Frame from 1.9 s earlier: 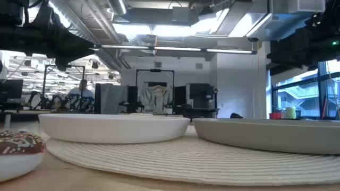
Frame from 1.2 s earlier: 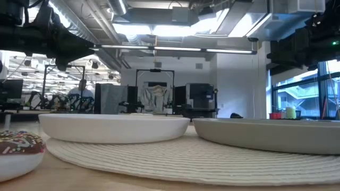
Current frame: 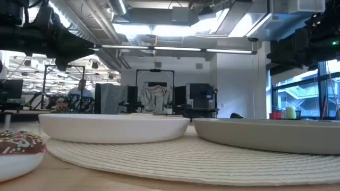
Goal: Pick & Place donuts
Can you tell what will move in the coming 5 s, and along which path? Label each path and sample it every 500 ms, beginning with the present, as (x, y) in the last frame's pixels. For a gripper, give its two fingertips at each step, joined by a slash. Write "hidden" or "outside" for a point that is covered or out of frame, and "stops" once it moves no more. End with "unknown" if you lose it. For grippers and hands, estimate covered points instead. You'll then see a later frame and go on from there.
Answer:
pink-frosted donut: hidden hidden hidden hidden hidden hidden hidden hidden hidden (336, 89) (308, 103)
robot's right gripper: (267, 57)/(271, 61) (267, 59)/(271, 60) (265, 50)/(266, 59) (267, 18)/(269, 32) (240, 10)/(247, 20) (292, 59)/(311, 66) outside outside outside outside (304, 102)/(311, 104)

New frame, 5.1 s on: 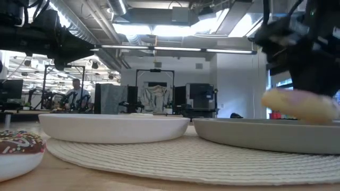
pink-frosted donut: (301, 106) (305, 114) (309, 123) (314, 117) (313, 111) (313, 111) (312, 121) (311, 127) stops
white plate: (114, 128) (116, 128) (117, 128) (121, 128) stops
grey plate: (276, 135) (278, 136) (280, 136) (285, 136) stops
round woven placemat: (203, 154) (204, 154) (206, 155) (210, 155) stops
robot's right gripper: (303, 113)/(310, 115) (315, 131)/(323, 133) (326, 132)/(339, 135) (325, 124)/outside (322, 118)/outside (322, 118)/outside (320, 118)/outside (315, 113)/outside outside outside outside

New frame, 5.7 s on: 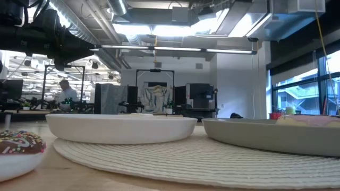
mint-frosted donut: hidden hidden (280, 59) (244, 94) (245, 111) (238, 109) (238, 113) (237, 117) stops
robot's left gripper: (94, 53)/(95, 48) (94, 53)/(95, 48) (94, 53)/(95, 48) (94, 53)/(95, 48) (94, 53)/(95, 48) (94, 53)/(95, 48) (94, 53)/(95, 48) (94, 52)/(95, 47) (97, 27)/(96, 20) (116, 60)/(119, 57) (125, 89)/(130, 87)
robot's right gripper: outside outside (266, 64)/(272, 68) (258, 107)/(264, 110) (246, 111)/(252, 114) (245, 110)/(255, 116) (246, 108)/(262, 115) (267, 72)/(276, 76) (254, 54)/(257, 61) (254, 45)/(257, 53) (254, 49)/(256, 56)

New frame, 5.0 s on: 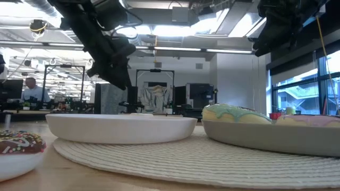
orange-frosted donut: hidden hidden hidden hidden hidden (130, 89) (134, 87) (129, 115) (129, 116) (130, 118) (131, 119)
robot's left gripper: (125, 89)/(130, 87) (125, 89)/(132, 87) (109, 106)/(118, 104) (106, 120)/(115, 119) (109, 119)/(112, 118) (132, 85)/(133, 84) (129, 87)/(130, 87) (124, 123)/(126, 122) (126, 122)/(128, 121) (125, 123)/(131, 119) (124, 99)/(129, 94)

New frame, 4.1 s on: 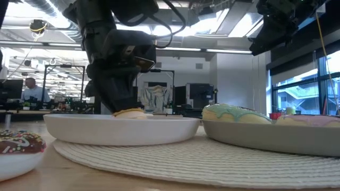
robot's left gripper: (126, 123)/(129, 121) (126, 120)/(132, 116) (130, 87)/(135, 82) (157, 46)/(163, 39) (161, 43)/(168, 35) (162, 39)/(165, 22) (135, 0)/outside (85, 24)/outside (57, 95)/(12, 84) (37, 112)/outside (24, 135)/outside
robot's right gripper: (250, 51)/(252, 55) (251, 51)/(253, 55) (250, 51)/(252, 55) (249, 50)/(251, 54) (248, 48)/(250, 53) (248, 48)/(250, 52) (246, 48)/(249, 52) (245, 50)/(249, 55) (243, 61)/(247, 65) stops

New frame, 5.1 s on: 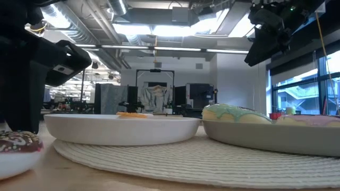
chocolate sprinkle donut: (9, 154) hidden hidden (109, 74) (120, 104) (119, 118) (119, 129) stops
robot's left gripper: (25, 136)/outside (12, 159)/outside (28, 80)/(19, 77) (122, 89)/(122, 88) (126, 105)/(126, 104) (123, 118)/(123, 118) (125, 128)/(126, 128) (123, 129)/(124, 128) (121, 128)/(125, 125) (131, 106)/(135, 98) (162, 21)/(167, 11)
robot's right gripper: (246, 63)/(249, 66) (246, 63)/(249, 66) (246, 63)/(250, 66) (246, 63)/(250, 66) (248, 64)/(251, 67) (248, 65)/(251, 67) (249, 66)/(253, 68) (250, 67)/(253, 69) (251, 67)/(254, 69) (253, 69)/(256, 71) (260, 72)/(264, 75)

